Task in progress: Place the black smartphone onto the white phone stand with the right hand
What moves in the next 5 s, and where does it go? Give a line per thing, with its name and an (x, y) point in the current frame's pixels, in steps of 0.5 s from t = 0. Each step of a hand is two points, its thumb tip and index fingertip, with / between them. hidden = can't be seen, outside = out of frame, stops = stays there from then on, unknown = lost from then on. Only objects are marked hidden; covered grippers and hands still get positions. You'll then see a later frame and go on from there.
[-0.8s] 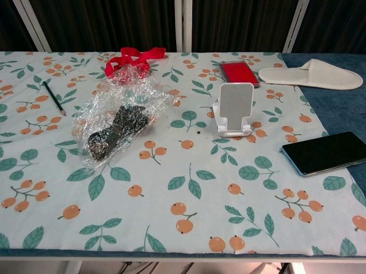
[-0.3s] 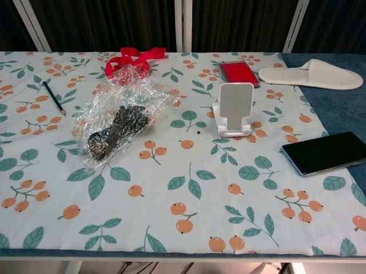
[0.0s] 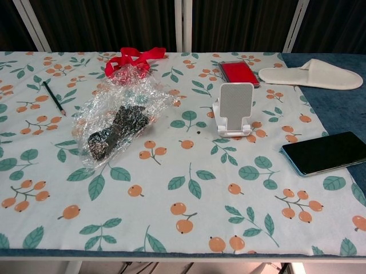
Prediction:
black smartphone: (327, 152) (327, 152) (327, 152) (327, 152) (327, 152) (327, 148) (326, 124) (305, 72) (257, 51) (248, 63) (246, 75)
right robot hand: outside (365, 154)/(319, 110) (360, 170)/(313, 130) (353, 168)/(315, 135) (345, 166)/(316, 140) (346, 162)/(317, 134) (347, 138)/(316, 108) (331, 82)/(293, 54) (288, 43)/(238, 38) (272, 56)/(221, 66) (269, 73)/(221, 81)

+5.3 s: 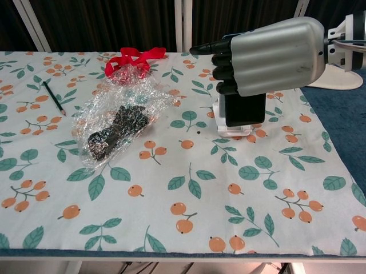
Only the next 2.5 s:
right robot hand: (267, 83)/(221, 91) (264, 90)/(218, 96) (266, 91)/(219, 96) (266, 91)/(215, 96) (273, 89)/(201, 98) outside

